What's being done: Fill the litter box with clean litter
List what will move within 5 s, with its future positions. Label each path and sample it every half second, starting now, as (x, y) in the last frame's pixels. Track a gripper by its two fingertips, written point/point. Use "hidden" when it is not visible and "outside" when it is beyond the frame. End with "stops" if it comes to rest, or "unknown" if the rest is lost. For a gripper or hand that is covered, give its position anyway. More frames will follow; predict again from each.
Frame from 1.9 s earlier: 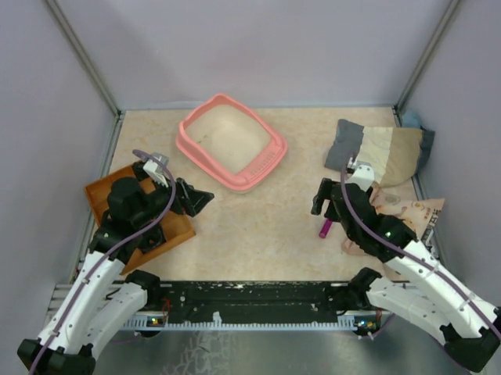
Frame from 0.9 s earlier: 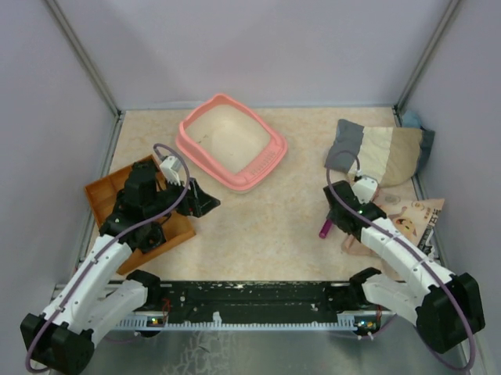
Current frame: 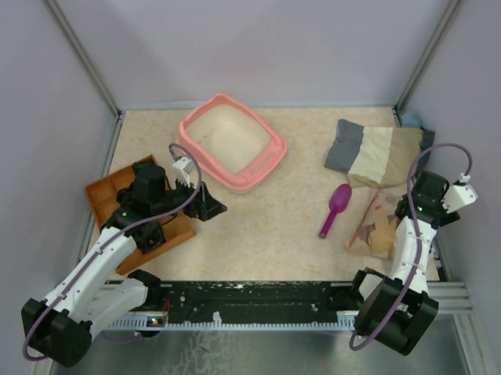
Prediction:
peach printed litter bag: (393, 225) (391, 224) (389, 223) (385, 219) (365, 213) (340, 207) (321, 206) (321, 205) (332, 198) (337, 195) (337, 195)
purple scoop: (336, 209) (336, 209) (336, 209) (335, 210) (323, 214) (306, 222) (296, 228) stops
white bag clip: hidden hidden hidden hidden hidden (360, 201) (334, 206) (333, 201) (354, 184) (363, 177) (363, 177)
robot's left gripper: (211, 201)/(226, 208) (211, 202)/(226, 209) (212, 202)/(226, 210) (211, 202)/(226, 209) (211, 200)/(226, 208) (218, 190)/(230, 203) (248, 172)/(253, 194) (282, 162)/(280, 186) (290, 164)/(288, 188) (272, 167)/(278, 188) (253, 177)/(260, 199)
robot's right gripper: (420, 202)/(431, 222) (428, 208)/(442, 232) (422, 209)/(424, 212) (413, 201)/(414, 202) (379, 183)/(380, 184) (335, 175)/(336, 175) (302, 186)/(303, 186) (299, 189)/(300, 188) (315, 172)/(329, 165) (328, 159)/(339, 159) (327, 162)/(341, 163)

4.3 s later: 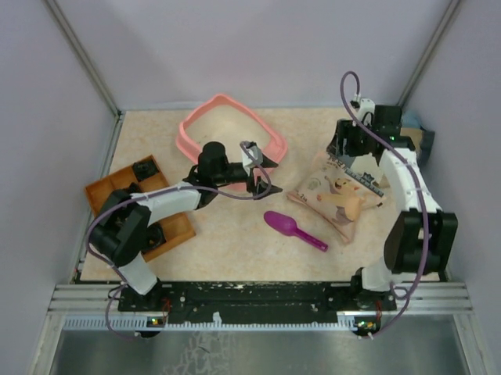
peach printed litter bag: (337, 195) (337, 195) (337, 195) (331, 194) (324, 194) (315, 197) (308, 202) (308, 203) (309, 204) (300, 207) (285, 209)
purple scoop: (294, 230) (294, 230) (294, 230) (294, 230) (294, 230) (294, 233) (294, 235) (294, 235) (294, 235) (294, 240) (294, 244)
white bag clip: (363, 177) (363, 177) (363, 177) (356, 174) (349, 172) (336, 174) (326, 179) (327, 184) (327, 183) (312, 182) (297, 184)
robot's left gripper: (278, 167)/(282, 189) (259, 169)/(266, 191) (248, 190)/(255, 212) (247, 191)/(254, 214) (245, 187)/(254, 208) (231, 165)/(246, 180) (249, 167)/(256, 188) (270, 170)/(271, 190) (282, 182)/(282, 182) (270, 186)/(270, 186) (258, 187)/(258, 187)
robot's right gripper: (328, 149)/(343, 148) (326, 164)/(340, 165) (328, 158)/(340, 159) (324, 166)/(331, 167) (319, 167)/(319, 167) (295, 169)/(296, 169) (290, 181)/(290, 181) (291, 183)/(291, 183) (291, 183)/(292, 182) (293, 176)/(301, 165) (300, 186)/(306, 169)

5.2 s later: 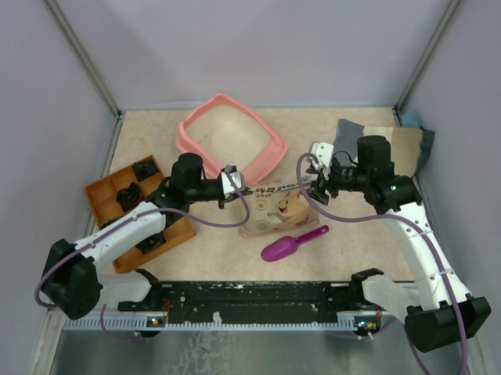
peach printed litter bag: (278, 209) (270, 216) stops
white bag clip: (293, 185) (287, 188) (284, 191) (283, 189) (282, 182) (289, 168) (318, 190) (341, 213) hidden (369, 230) (369, 230)
robot's left gripper: (252, 190)/(252, 190) (240, 206)/(240, 206) (239, 208)/(239, 208) (239, 209)/(239, 209) (238, 207)/(238, 207) (237, 204)/(237, 204) stops
robot's right gripper: (300, 191)/(305, 172) (297, 198)/(299, 177) (286, 193)/(285, 172) (287, 194)/(286, 185) (290, 188)/(290, 185) (297, 170)/(298, 167) (330, 176)/(333, 176) (355, 204)/(358, 206) (379, 222)/(381, 224) (377, 211)/(388, 225) (373, 199)/(384, 213)

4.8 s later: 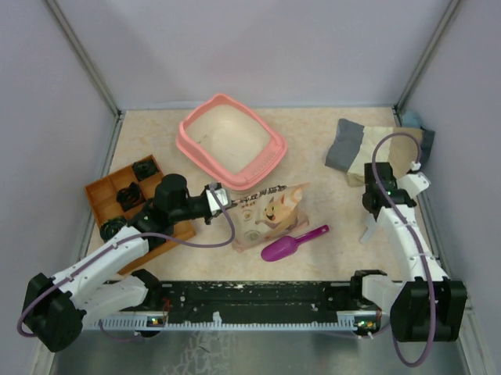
peach printed litter bag: (269, 216) (266, 215) (263, 214) (261, 214) (260, 215) (260, 216) (264, 221) (268, 225) (264, 221) (259, 217) (258, 216)
purple scoop: (294, 244) (294, 244) (294, 244) (294, 244) (306, 239) (323, 230) (329, 228) (335, 227) stops
white bag clip: (369, 230) (369, 230) (369, 230) (369, 230) (369, 230) (369, 230) (369, 230) (369, 230) hidden (377, 221) (377, 221)
robot's left gripper: (237, 203)/(237, 203) (234, 199)/(234, 199) (229, 198)/(229, 198) (227, 200)/(227, 200) (227, 202)/(227, 202) (230, 205)/(230, 205) (244, 227)/(244, 227) (248, 227)/(248, 227) (247, 221)/(247, 221) (250, 228)/(250, 228) (269, 230)/(269, 234)
robot's right gripper: (379, 201)/(390, 215) (341, 208)/(352, 222) (320, 220)/(329, 234) (317, 229)/(326, 241) (324, 231)/(328, 236) (358, 216)/(360, 221) (357, 193)/(371, 208) (315, 213)/(319, 217) (289, 234)/(289, 234) (271, 218)/(272, 218) (292, 203)/(292, 203)

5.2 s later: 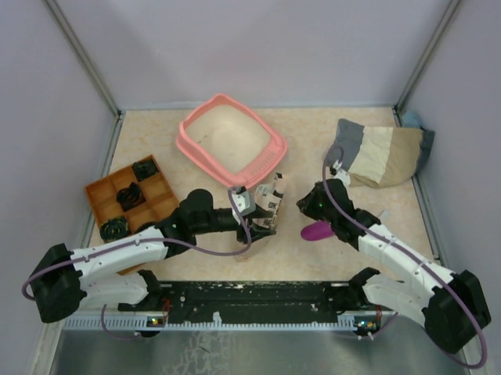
peach printed litter bag: (258, 216) (246, 216) (245, 216) (245, 216) (245, 216) (245, 216) (239, 215) (240, 214) (238, 214) (233, 212) (228, 209)
robot's left gripper: (273, 216)/(276, 230) (251, 192)/(266, 205) (253, 202)/(265, 213) (235, 183)/(253, 194) (244, 203)/(244, 204) (246, 203)/(246, 203) (246, 203)/(246, 203) (264, 209)/(264, 209) (273, 209)/(273, 209) (265, 199)/(271, 203) (202, 159)/(221, 162)
robot's right gripper: (298, 202)/(299, 203) (297, 217)/(298, 217) (294, 215)/(296, 216) (294, 211)/(296, 212) (295, 213)/(297, 214) (281, 230)/(282, 231) (256, 222)/(256, 222) (274, 208)/(277, 209) (285, 193)/(294, 199) (271, 189)/(281, 194) (272, 190)/(281, 195)

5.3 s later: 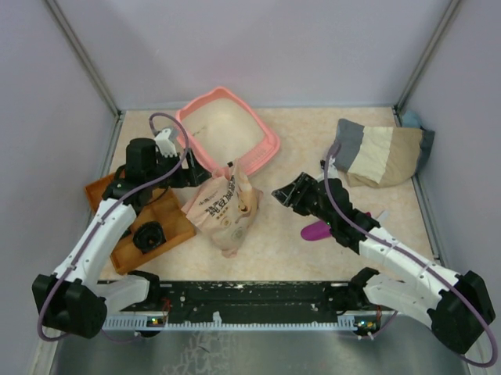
peach printed litter bag: (225, 208) (225, 208) (238, 212) (256, 220) (268, 227) (275, 235) stops
robot's left gripper: (192, 175)/(211, 174) (208, 193)/(216, 193) (236, 200)/(236, 200) (274, 220)/(274, 220) (294, 235)/(294, 235) (289, 221)/(295, 229) (259, 214)/(269, 218) (247, 220)/(258, 223) (247, 222)/(256, 223) (244, 221)/(254, 222) (233, 211)/(242, 212)
robot's right gripper: (274, 192)/(283, 197) (276, 194)/(285, 199) (281, 194)/(292, 198) (295, 186)/(305, 191) (303, 198)/(314, 203) (306, 218)/(310, 219) (316, 224)/(320, 226) (305, 208)/(313, 210) (292, 220)/(304, 222) (300, 218)/(313, 220) (286, 215)/(291, 216)

